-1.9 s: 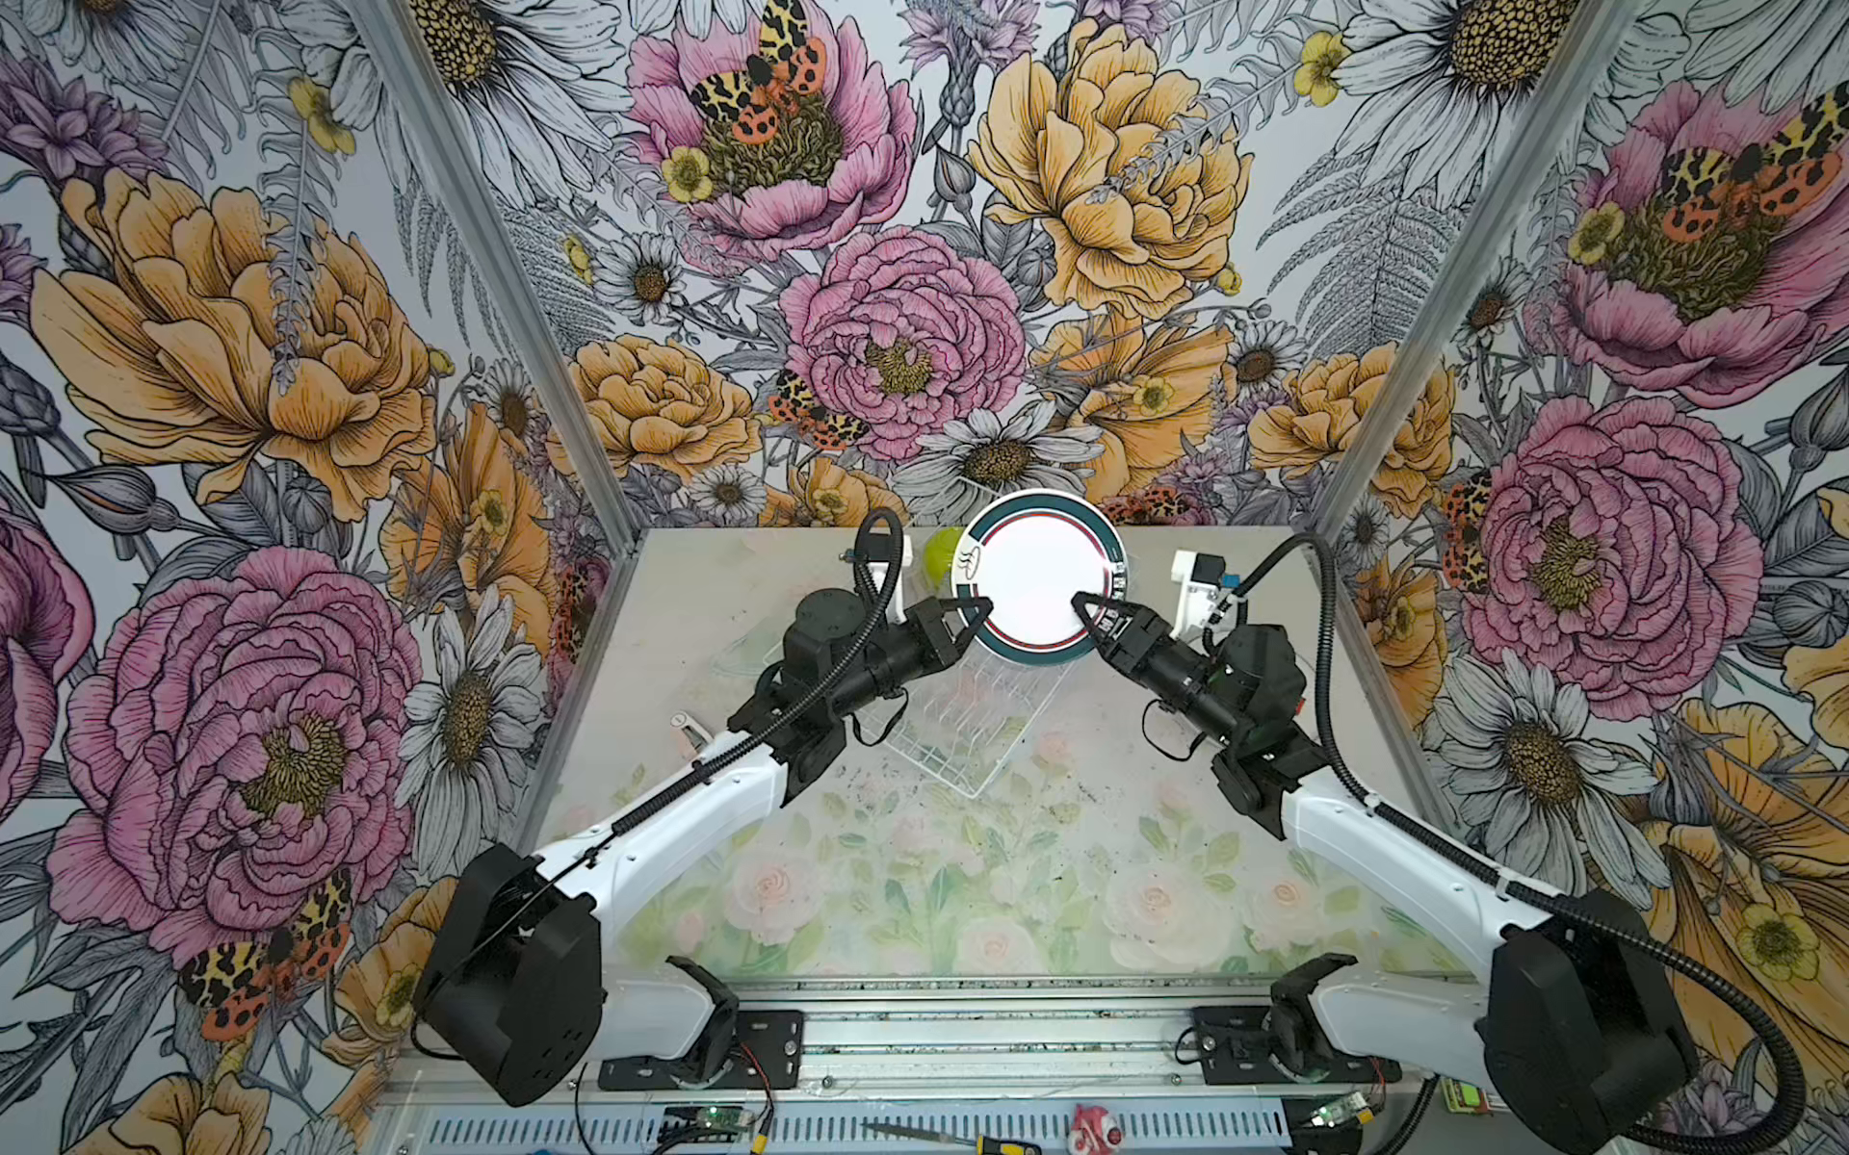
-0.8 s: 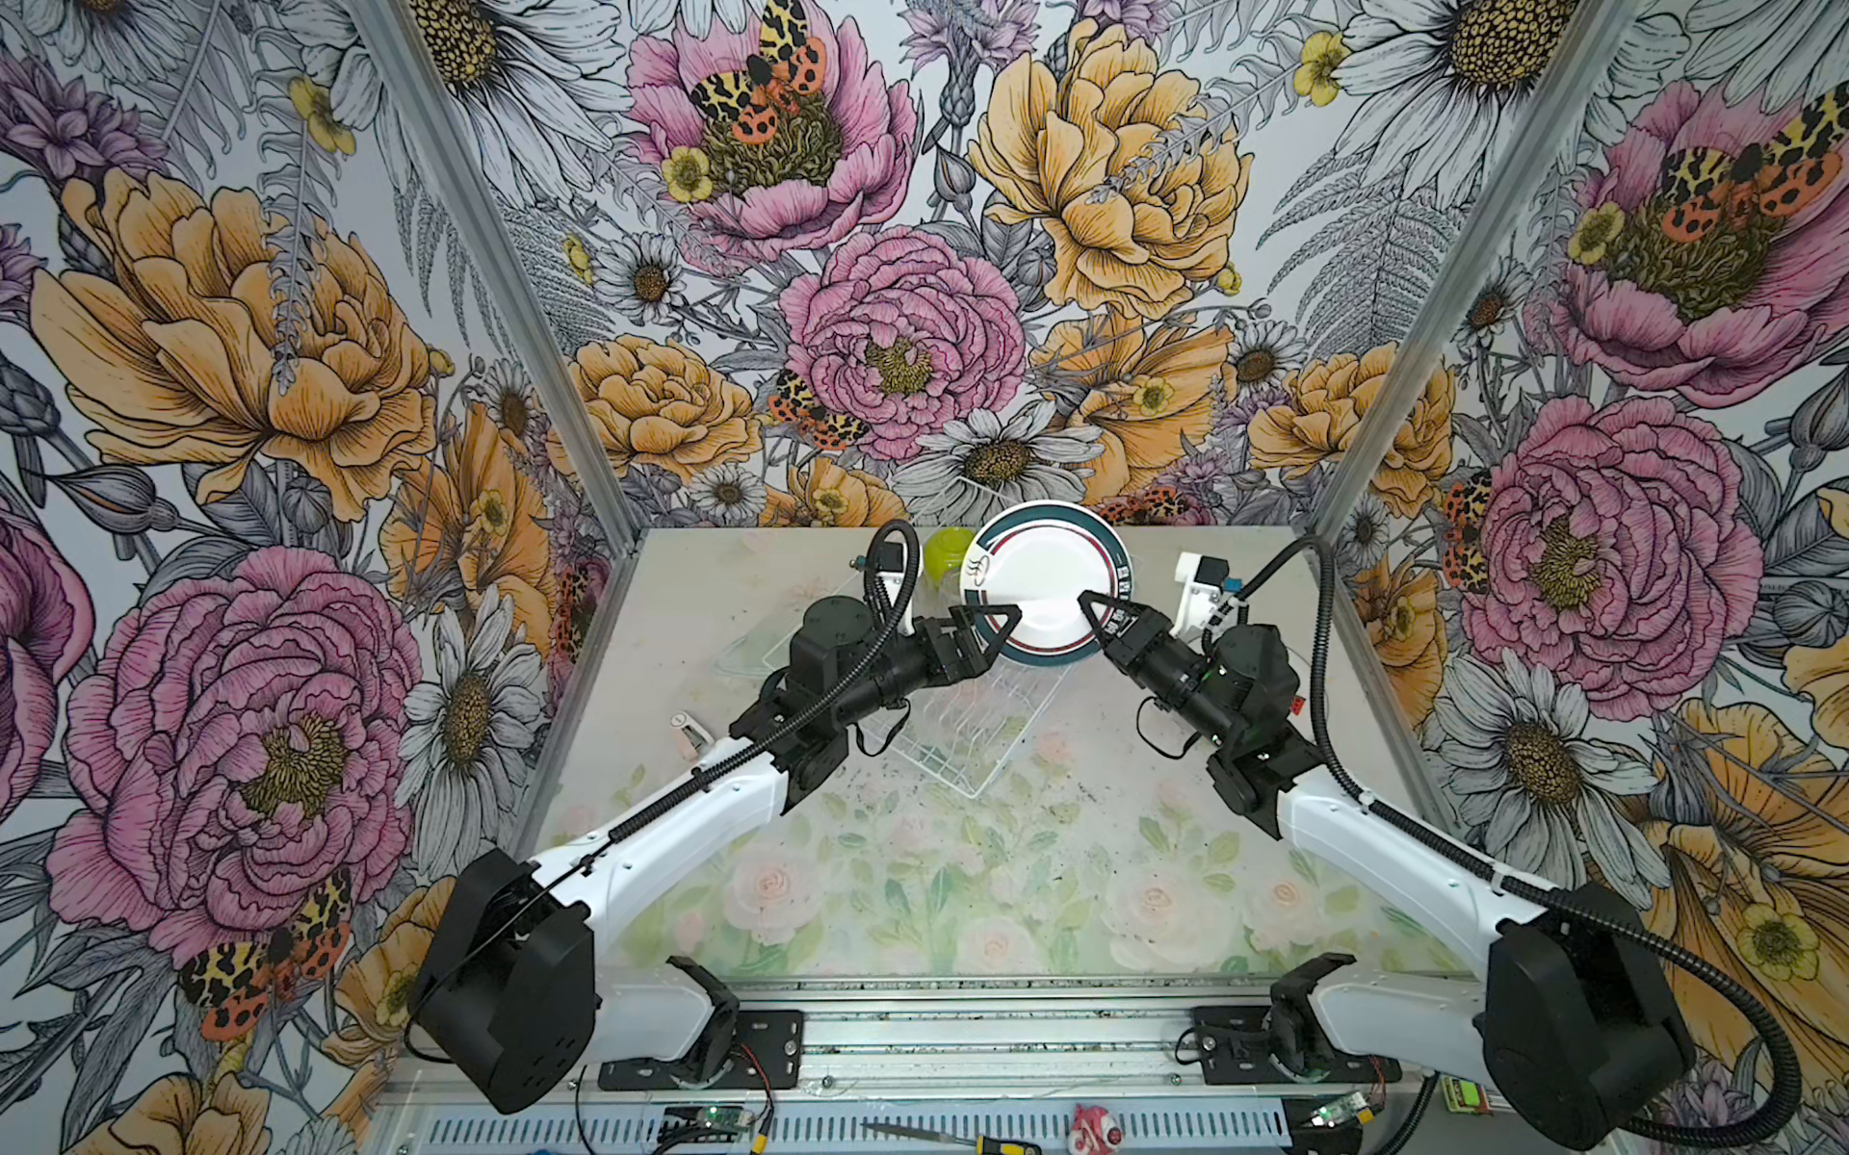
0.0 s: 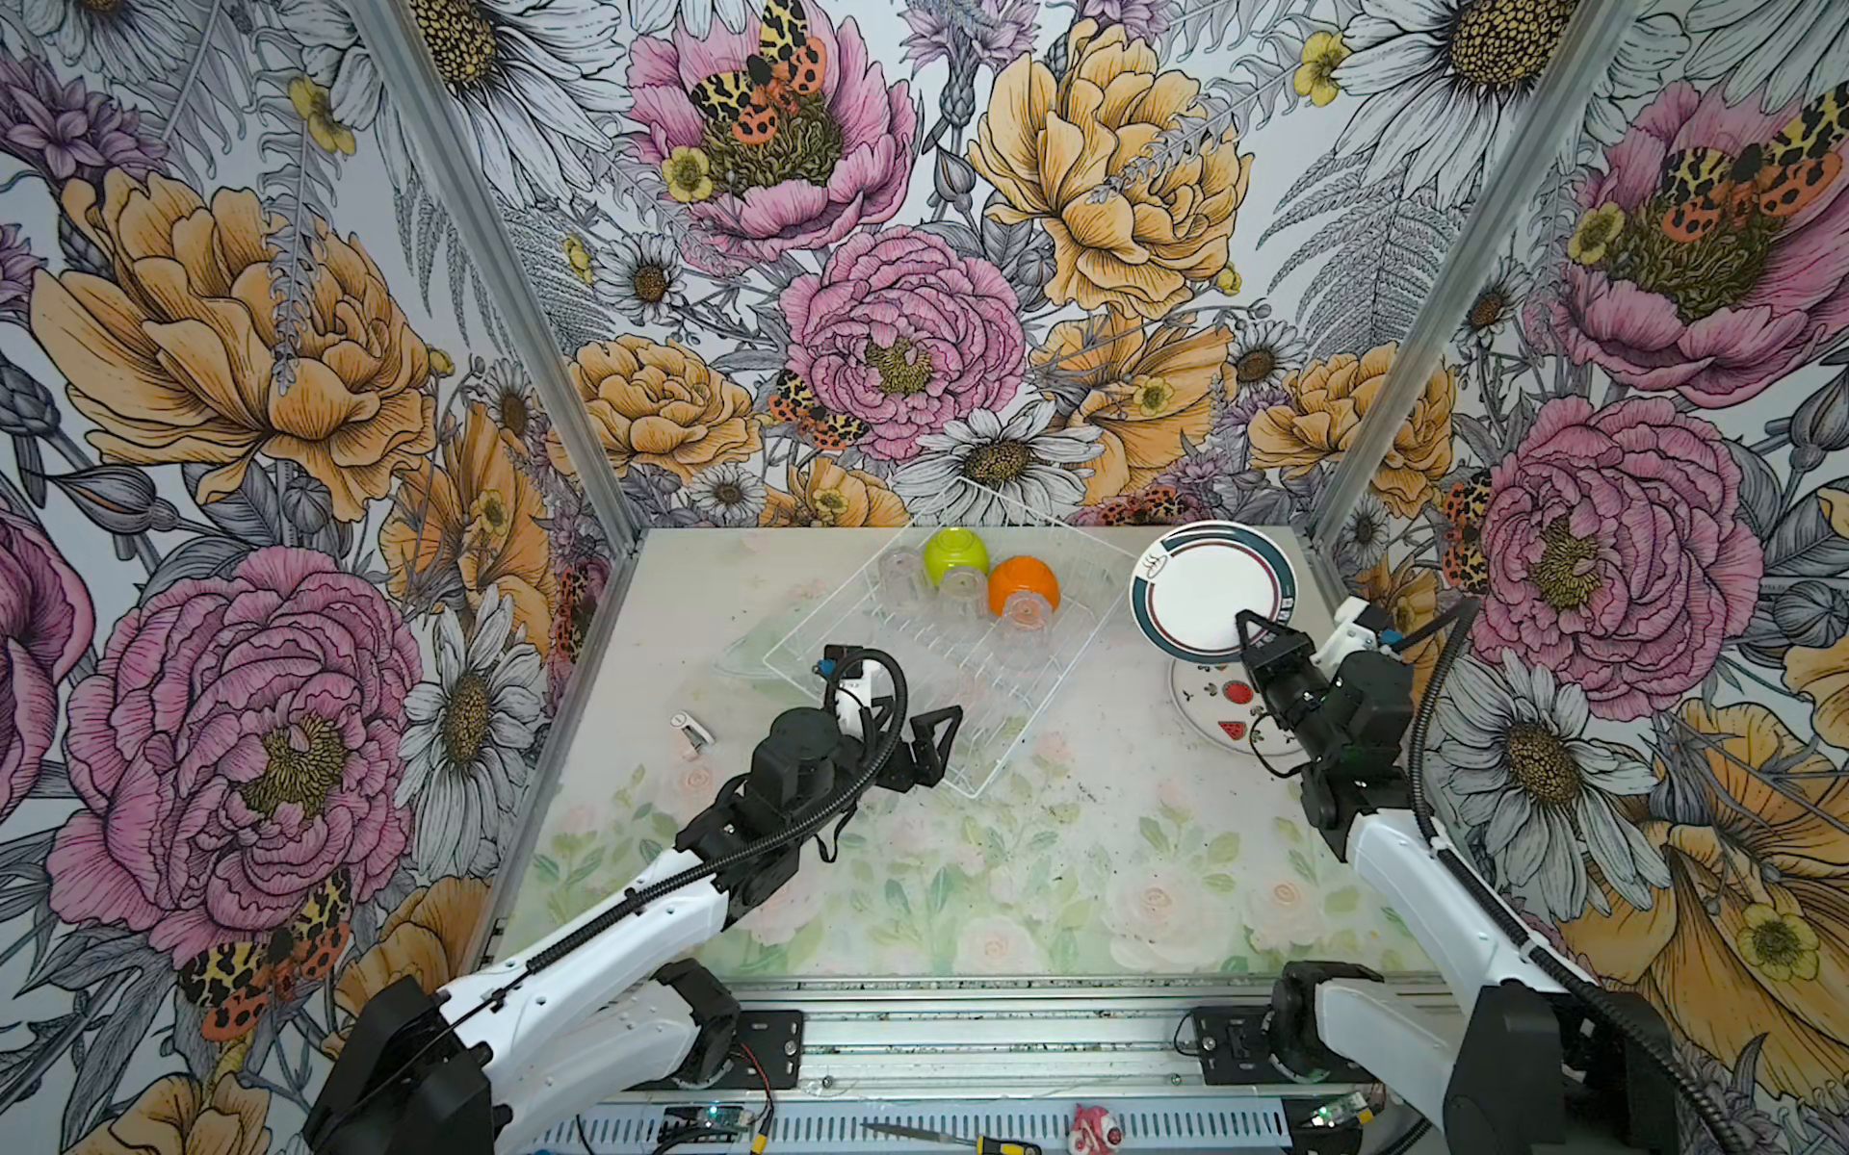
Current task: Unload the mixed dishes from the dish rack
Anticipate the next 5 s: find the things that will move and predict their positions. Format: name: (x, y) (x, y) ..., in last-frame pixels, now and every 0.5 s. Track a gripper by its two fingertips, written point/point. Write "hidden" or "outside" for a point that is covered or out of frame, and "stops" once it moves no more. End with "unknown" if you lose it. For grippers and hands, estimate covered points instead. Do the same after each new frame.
white plate with green and red rim: (1211, 592) (1243, 660) (1241, 689) stops
robot's left gripper: (894, 700)/(958, 712) (874, 703)/(940, 722) (874, 703)/(940, 721) (873, 703)/(940, 721) (870, 704)/(937, 721) (846, 697)/(918, 689) (846, 689)/(911, 676) (873, 704)/(937, 689) (968, 616)/(1037, 611) (991, 619)/(1056, 620) (1006, 605)/(1071, 614)
robot's right gripper: (1240, 614)/(1242, 617) (1270, 681)/(1271, 685) (1263, 707)/(1264, 711) (1265, 697)/(1280, 747) (1279, 701)/(1310, 767) (1272, 722)/(1323, 780) (1244, 727)/(1298, 772) (1202, 737)/(1257, 771) (1188, 752)/(1238, 780) (1184, 763)/(1233, 791) (1182, 768)/(1231, 796)

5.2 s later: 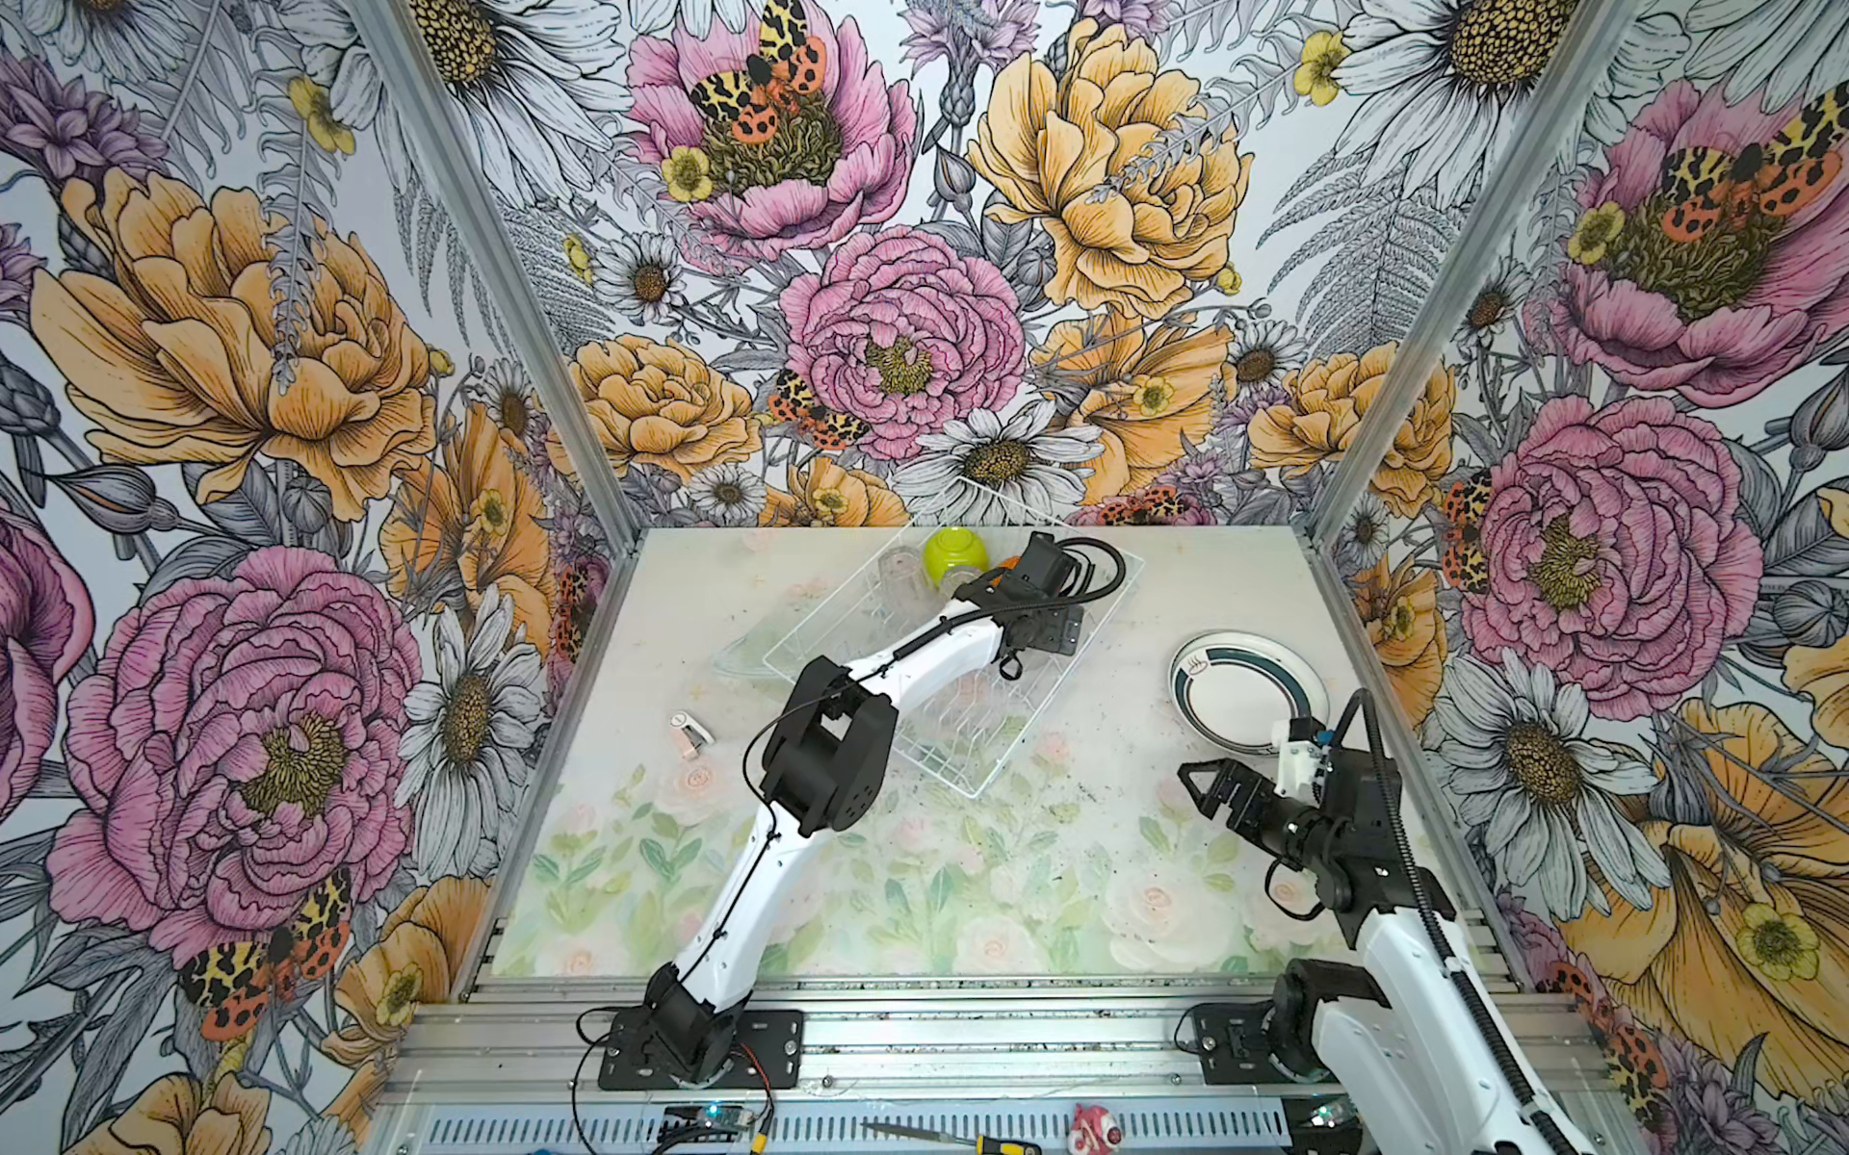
clear plastic cup: hidden hidden (1026, 603) (1018, 620) (994, 631) (996, 636) (997, 638) (994, 632) (1036, 625) (1132, 659) (1152, 663)
robot's left gripper: (1003, 611)/(1067, 625) (1008, 609)/(1054, 619) (1002, 557)/(1051, 553) (977, 604)/(1018, 589) (949, 623)/(982, 601) (951, 626)/(979, 602) (972, 625)/(995, 600) (958, 636)/(984, 604) (913, 646)/(950, 616) (848, 676)/(907, 662) (830, 717)/(893, 715)
robot's right gripper: (1181, 770)/(1230, 800) (1181, 768)/(1229, 798) (1176, 746)/(1216, 768) (1111, 712)/(1152, 713) (1022, 679)/(1059, 669) (988, 667)/(1012, 654) (984, 653)/(994, 647) (978, 648)/(981, 647) (1017, 639)/(1020, 639) (1133, 652)/(1137, 653) (1131, 684)/(1135, 685)

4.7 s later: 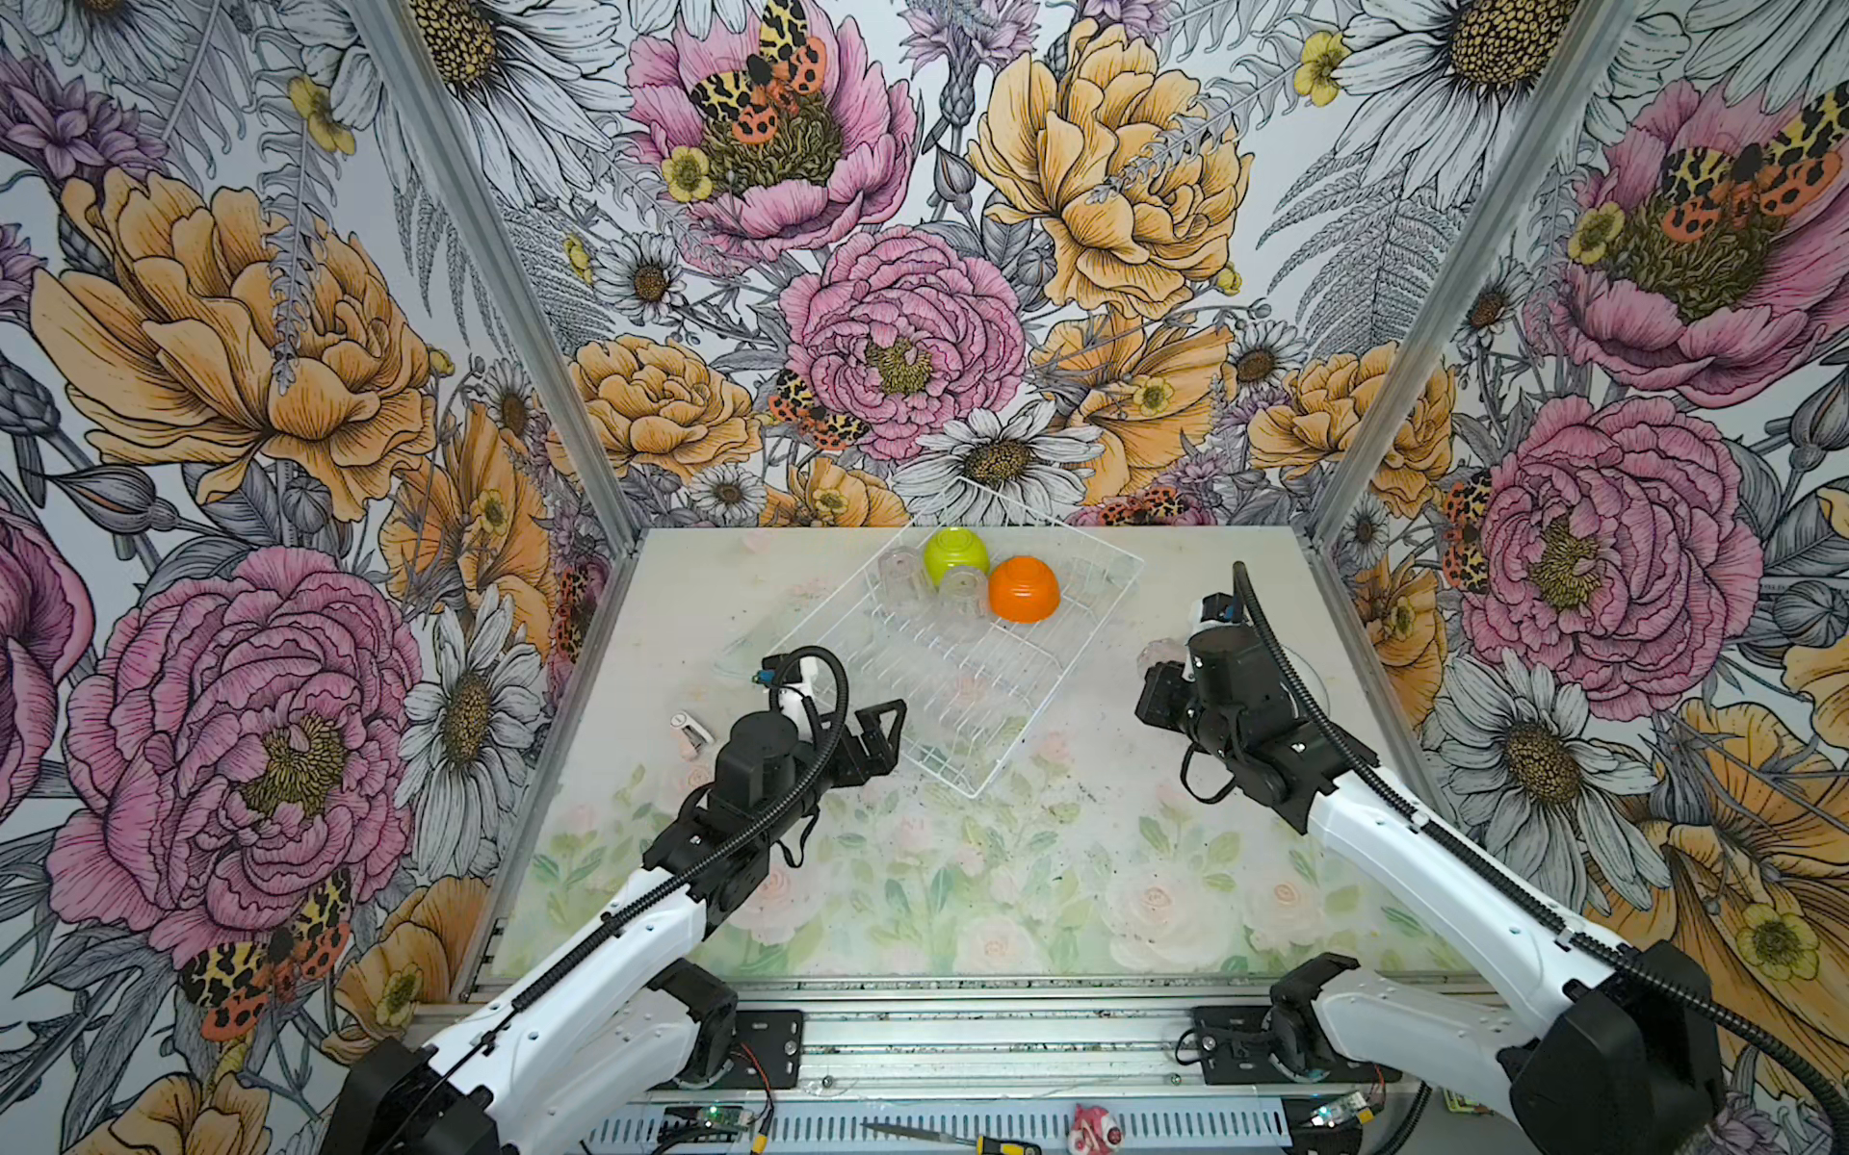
clear plastic cup: (962, 601) (962, 601) (962, 601) (962, 601) (962, 601) (962, 601) (962, 601) (959, 601) (948, 603) (932, 607) (922, 609)
white wire dish rack: (956, 653) (956, 653) (956, 653) (956, 653) (956, 653) (956, 653) (956, 653) (952, 650) (936, 645) (913, 643) (902, 641)
orange bowl: (1023, 589) (1023, 589) (1023, 589) (1023, 589) (1023, 589) (1023, 589) (1023, 589) (1023, 592) (1016, 600) (1003, 611) (994, 618)
robot's left gripper: (841, 715)/(902, 705) (818, 716)/(882, 713) (805, 713)/(870, 706) (794, 720)/(861, 710) (785, 720)/(855, 703) (806, 720)/(871, 695) (824, 709)/(865, 693) (819, 696)/(843, 684) (780, 681)/(801, 670) (726, 665)/(748, 649) (747, 668)/(806, 636)
robot's right gripper: (1149, 674)/(1153, 675) (1123, 675)/(1127, 676) (1120, 657)/(1124, 657) (1111, 663)/(1122, 663) (1097, 654)/(1136, 656) (1127, 660)/(1172, 663) (1144, 707)/(1192, 708) (1153, 713)/(1200, 715) (1159, 707)/(1207, 711) (1144, 698)/(1190, 702) (1107, 633)/(1146, 636)

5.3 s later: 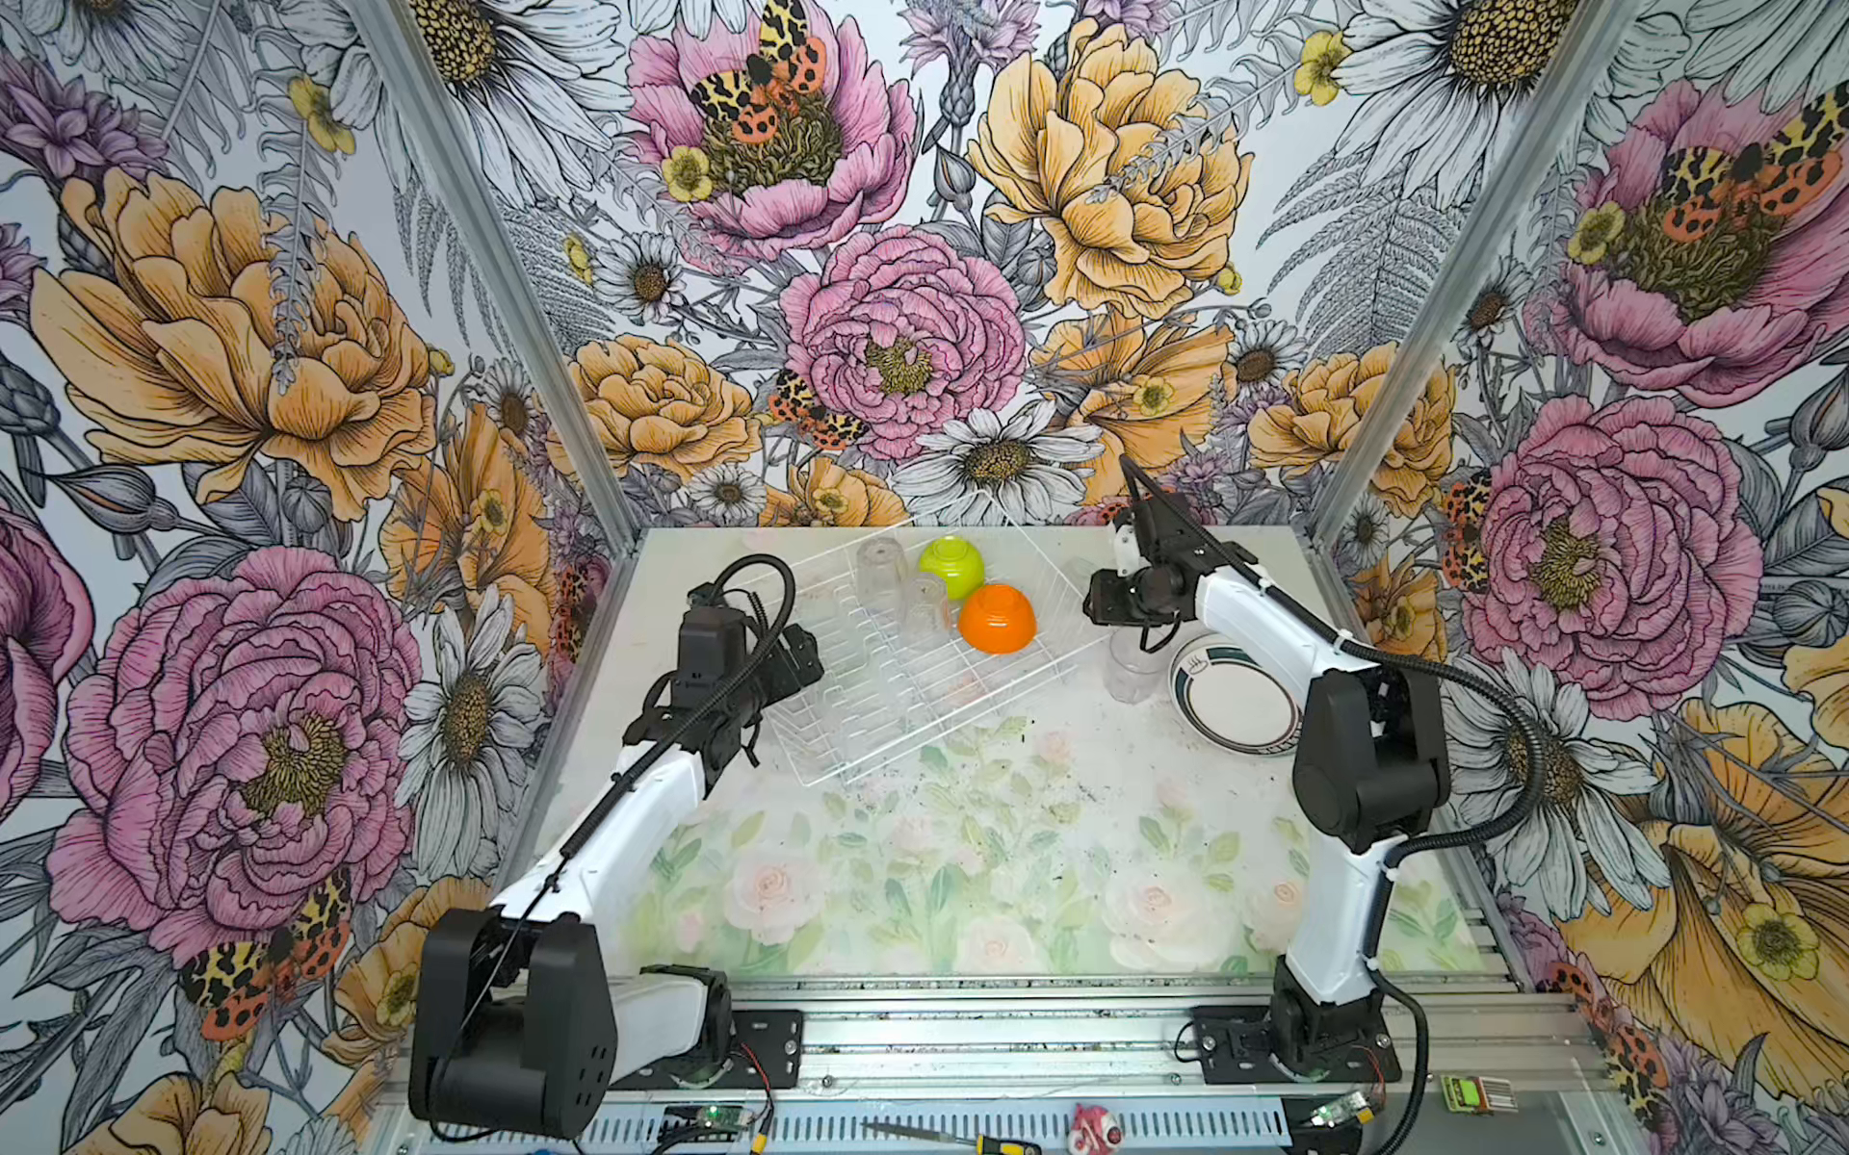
clear plastic cup: (922, 609) (922, 609) (922, 613) (935, 643) (952, 691) (953, 716) (951, 719) hidden hidden hidden hidden
clear plastic cup: (878, 572) (878, 572) (891, 570) (915, 591) (934, 631) (937, 652) (936, 655) hidden hidden hidden hidden
white wire dish rack: (904, 641) (904, 641) (900, 639) (912, 662) (927, 710) (929, 736) stops
lime green bowl: (948, 569) (948, 569) (964, 579) (990, 608) (1011, 652) (1015, 677) stops
orange bowl: (994, 618) (994, 618) (994, 637) (1010, 673) (1032, 726) (1037, 755) stops
robot's left gripper: (749, 671)/(813, 641) (730, 671)/(797, 640) (732, 677)/(797, 645) (751, 676)/(816, 646) (803, 671)/(870, 652) (876, 676)/(948, 672) (887, 688)/(961, 689) (916, 684)/(989, 692) (926, 708)/(994, 721) (936, 699)/(984, 710) (936, 657)/(986, 661)
robot's right gripper: (1087, 606)/(1117, 608) (1077, 609)/(1085, 609) (1062, 637)/(1067, 636) (1091, 690)/(1095, 689) (1118, 763)/(1122, 763) (1117, 795)/(1121, 795) (1102, 816)/(1132, 818) (1078, 785)/(1129, 785) (1080, 765)/(1134, 763) (1084, 759)/(1141, 756) (1061, 733)/(1112, 723)

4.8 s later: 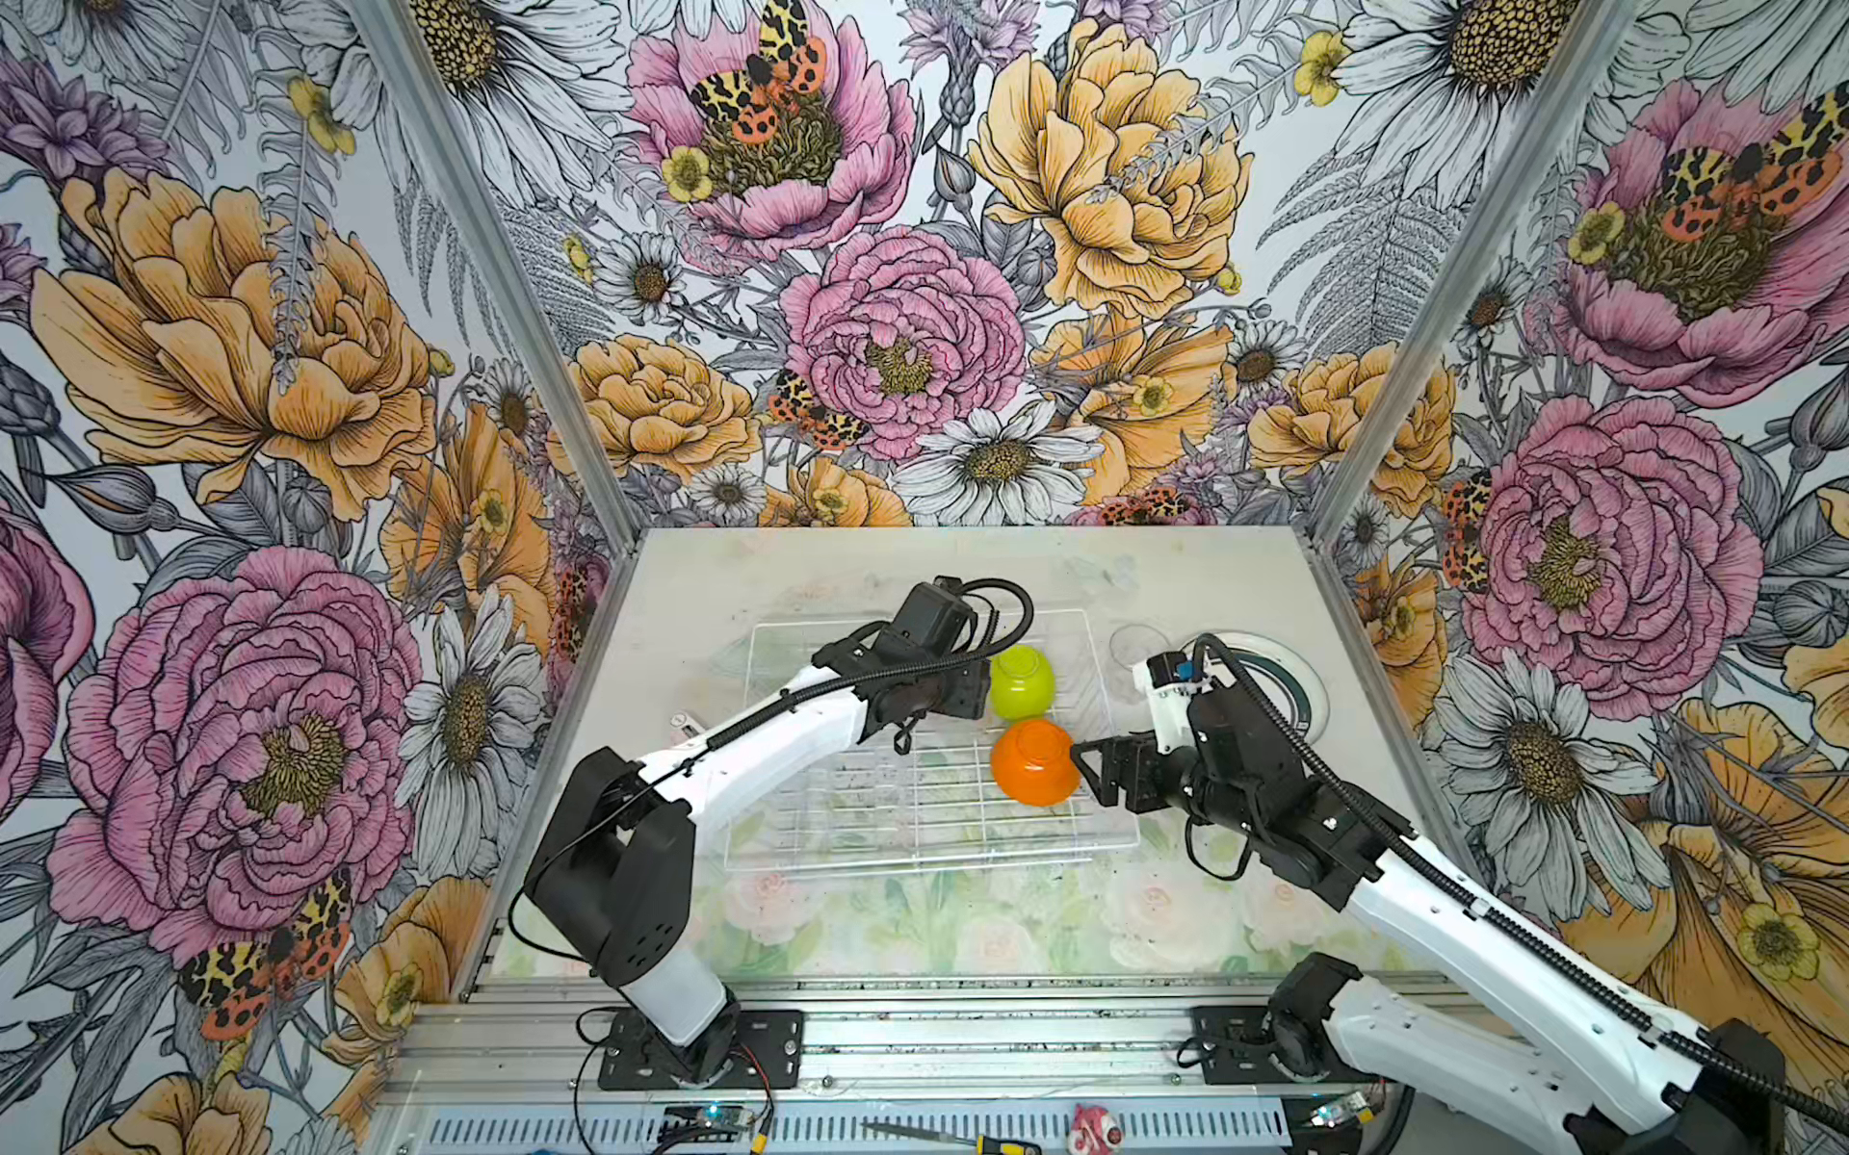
clear plastic cup: hidden (991, 670) (1026, 655) (1026, 647) (1026, 641) (1029, 642) (1044, 639) (1106, 612) (1170, 678) (1169, 722) (1152, 733)
robot's left gripper: (935, 675)/(985, 684) (945, 649)/(992, 645) (981, 637)/(1018, 626) (989, 634)/(1023, 620) (990, 625)/(1022, 609) (1004, 622)/(1033, 604) (1009, 629)/(1035, 606) (1006, 663)/(1052, 641) (975, 654)/(1030, 640) (960, 660)/(1016, 648) (948, 657)/(1007, 647)
robot's right gripper: (1073, 751)/(1128, 743) (1045, 723)/(1087, 710) (1026, 703)/(1059, 689) (1021, 672)/(1041, 664) (1020, 661)/(1038, 654) (1013, 652)/(1030, 645) (1014, 663)/(1018, 661) (1101, 635)/(1105, 636) (1169, 684)/(1173, 685) (1149, 730)/(1152, 731) (1134, 732)/(1139, 733)

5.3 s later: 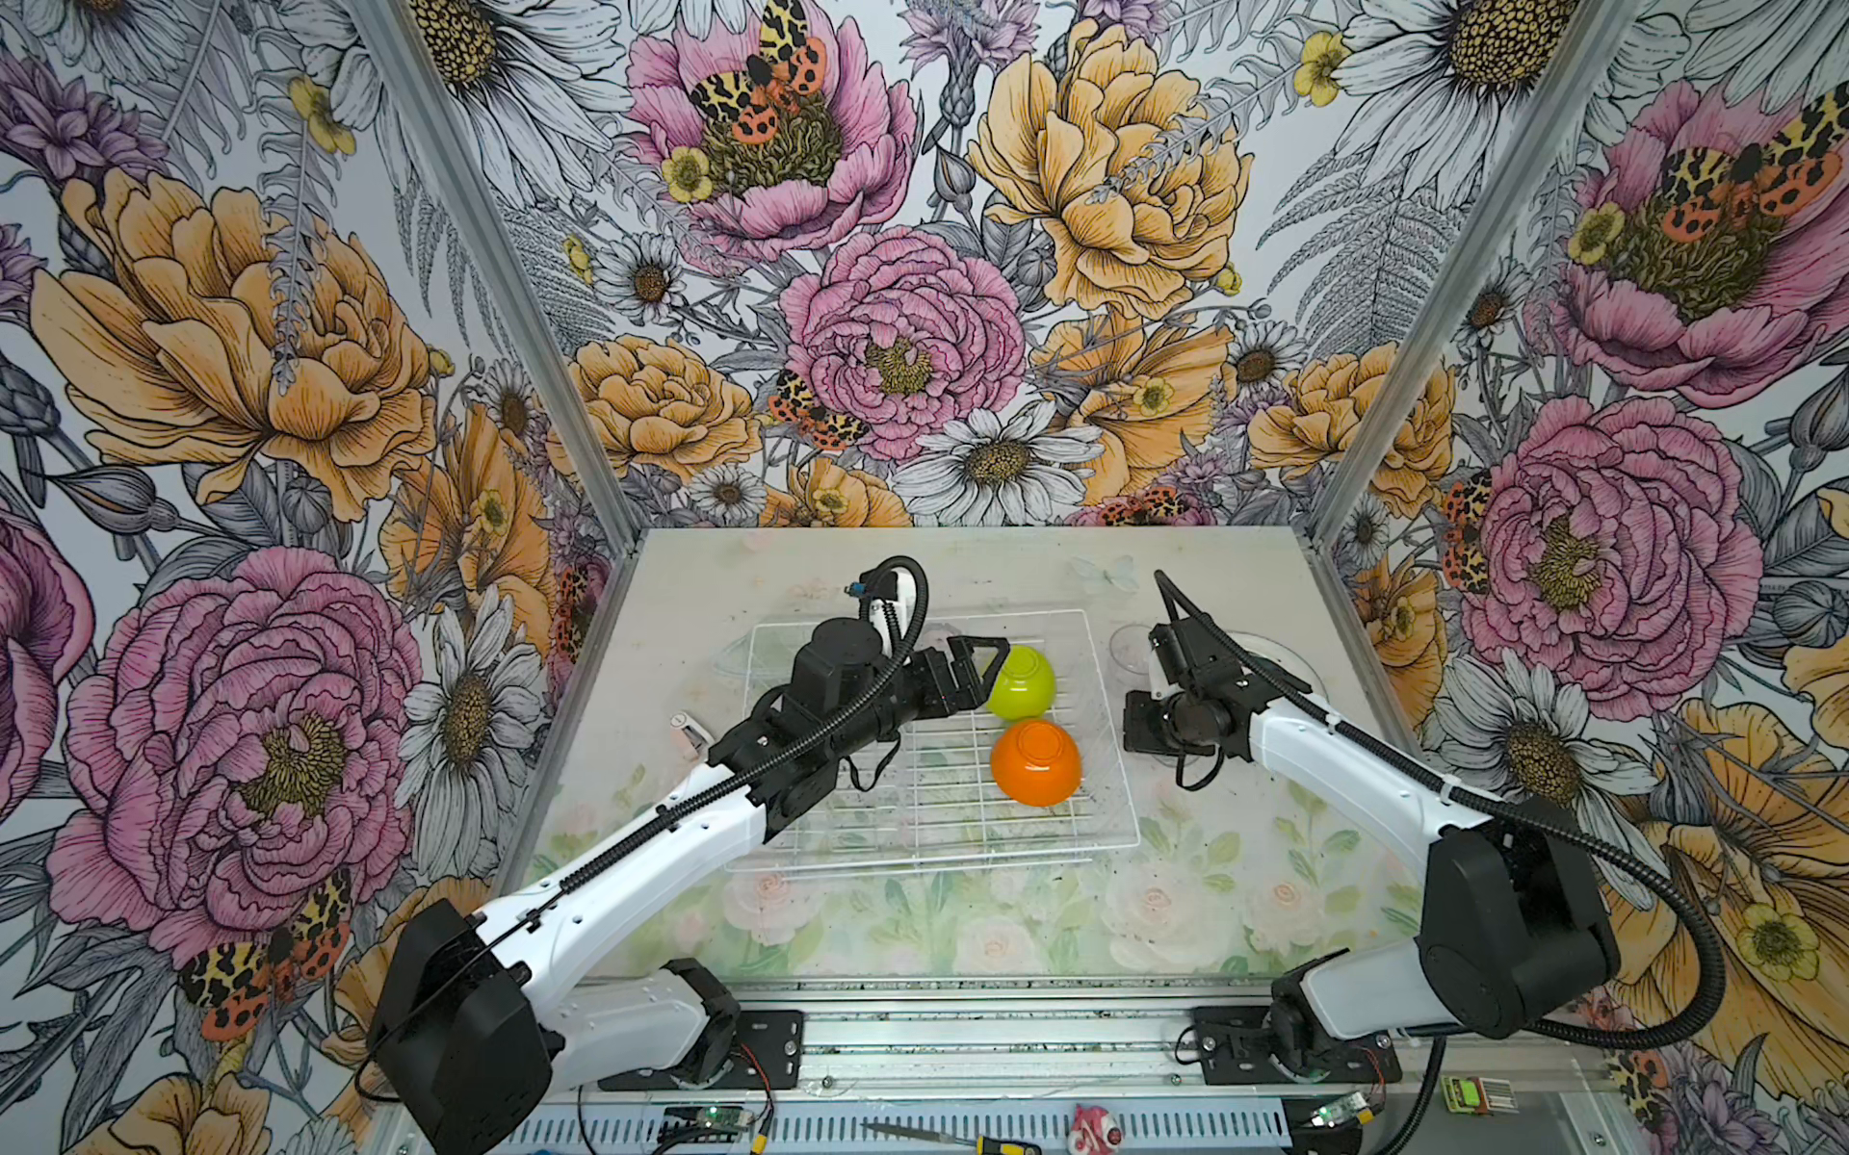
robot's left gripper: (947, 657)/(1006, 646) (948, 660)/(1008, 650) (916, 656)/(979, 645) (899, 653)/(970, 650) (903, 629)/(975, 630) (900, 642)/(969, 647) (907, 637)/(974, 643) (919, 640)/(978, 651) (924, 651)/(979, 663) (925, 651)/(976, 661) (912, 624)/(966, 631)
robot's right gripper: (1132, 731)/(1136, 731) (1120, 733)/(1146, 734) (1125, 702)/(1171, 702) (1122, 715)/(1176, 715) (1100, 677)/(1153, 681) (1090, 657)/(1145, 658) (1075, 639)/(1129, 638) (1078, 633)/(1130, 634) (1079, 643)/(1131, 646) stops

